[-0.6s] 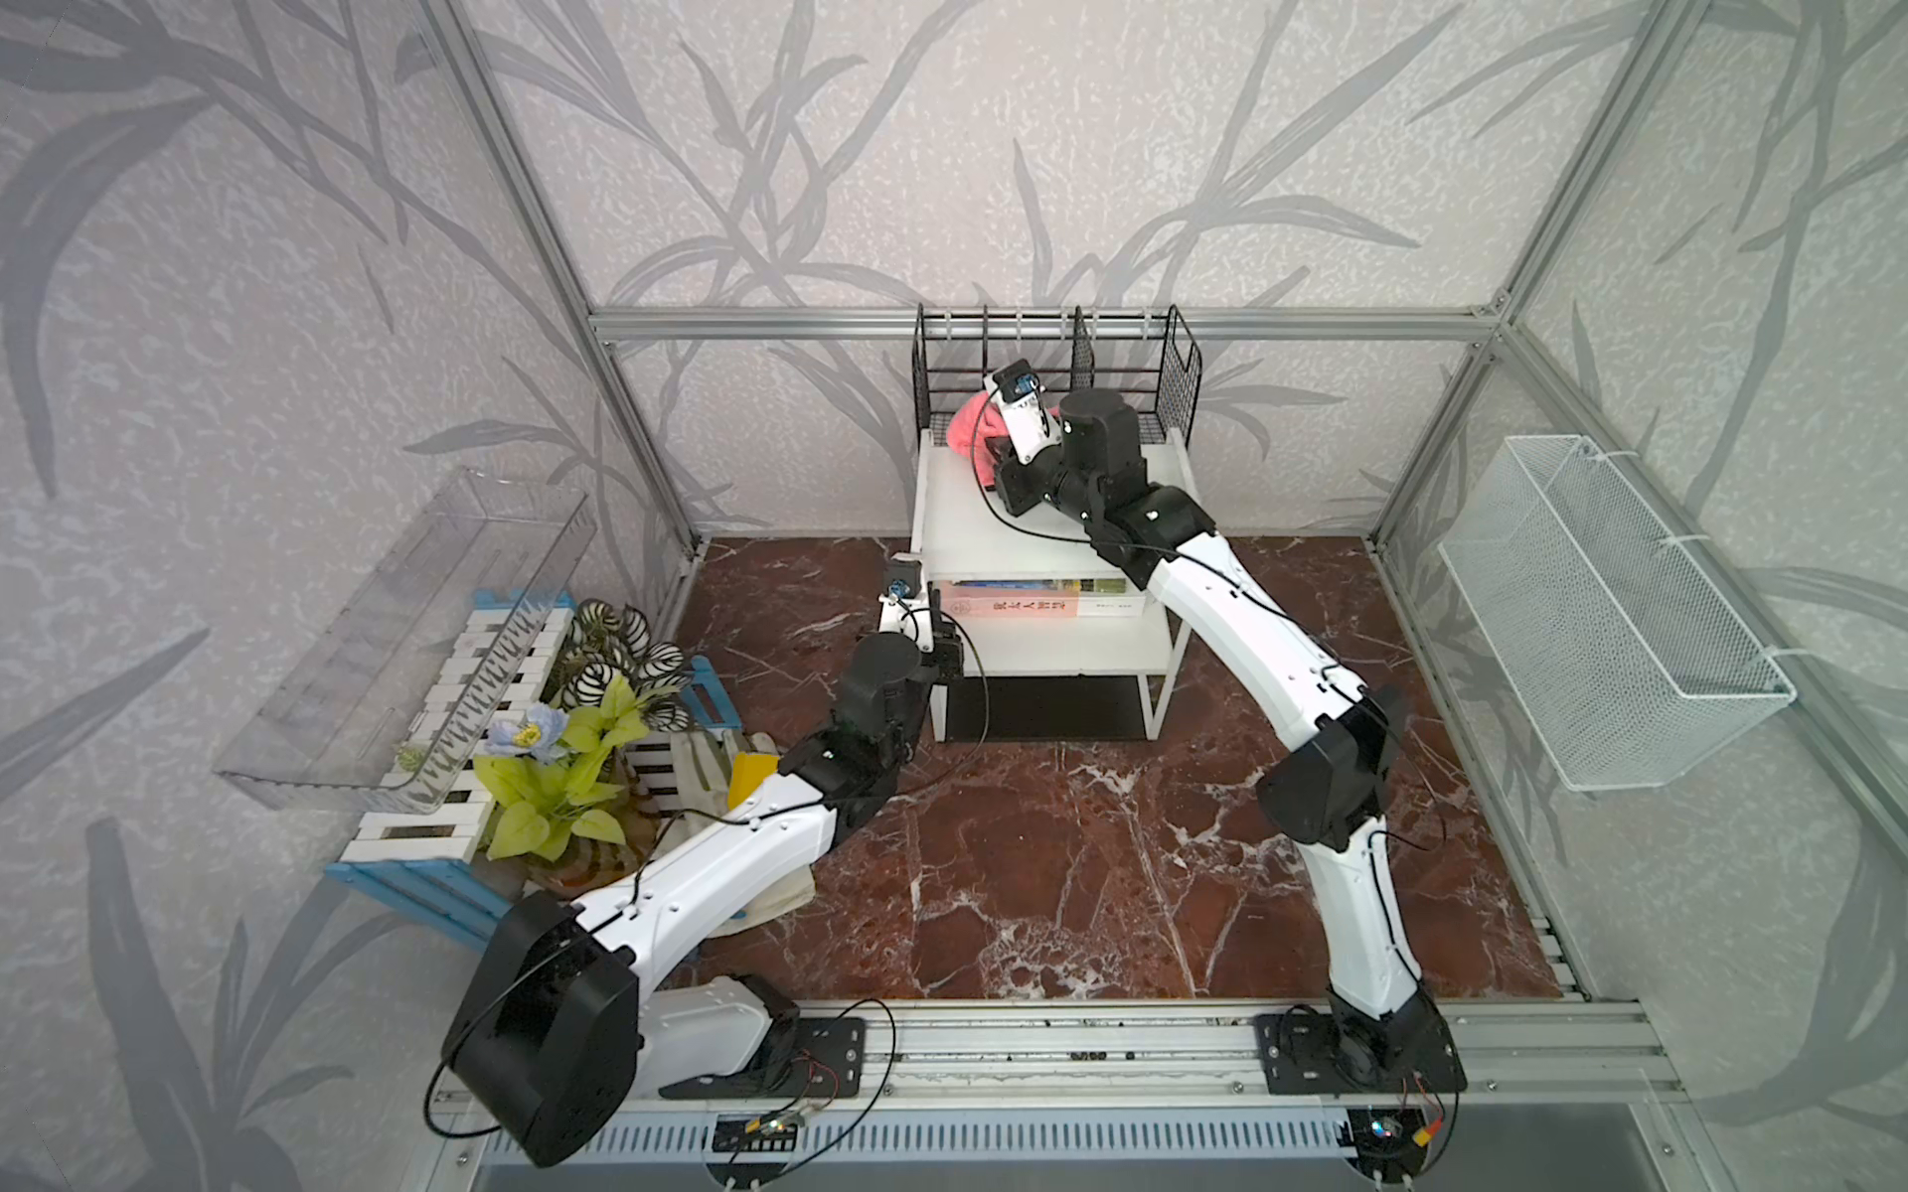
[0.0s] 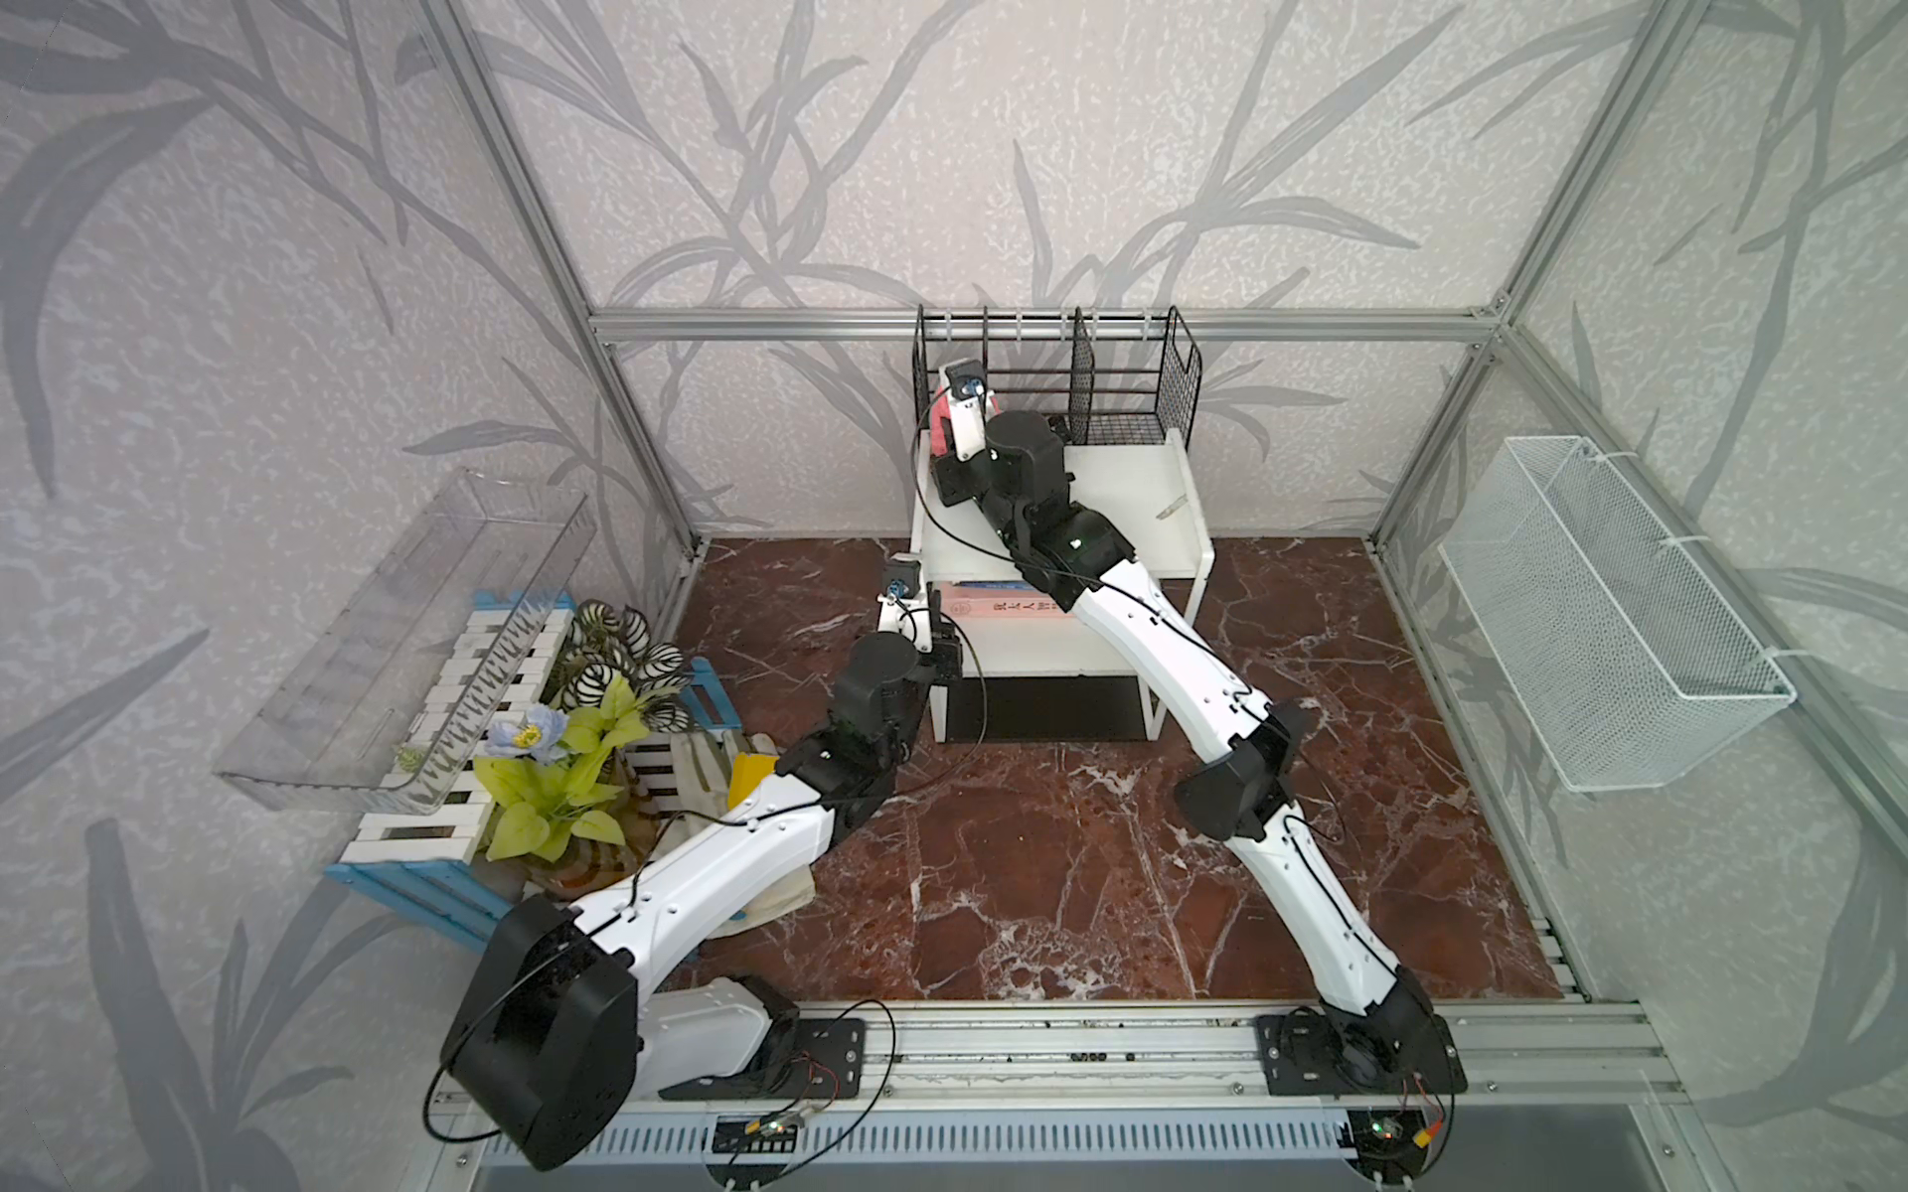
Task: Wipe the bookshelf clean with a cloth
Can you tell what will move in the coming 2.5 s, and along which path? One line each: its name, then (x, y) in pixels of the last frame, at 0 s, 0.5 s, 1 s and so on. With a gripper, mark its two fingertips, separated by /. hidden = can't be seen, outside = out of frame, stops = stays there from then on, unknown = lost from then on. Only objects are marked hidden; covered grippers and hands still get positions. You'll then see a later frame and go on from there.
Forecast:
pink cloth: (951, 429) (906, 474) (1037, 575) (1263, 655) (1302, 690) (1300, 692)
robot's left gripper: (930, 596)/(941, 597) (931, 596)/(941, 597) (909, 608)/(975, 623) (789, 664)/(871, 639) (739, 702)/(818, 681) (753, 690)/(829, 682)
robot's right gripper: (943, 419)/(950, 416) (903, 498)/(906, 492) (1061, 588)/(1065, 580) (1333, 681)/(1342, 680) (1282, 664)/(1364, 679) (1294, 703)/(1371, 722)

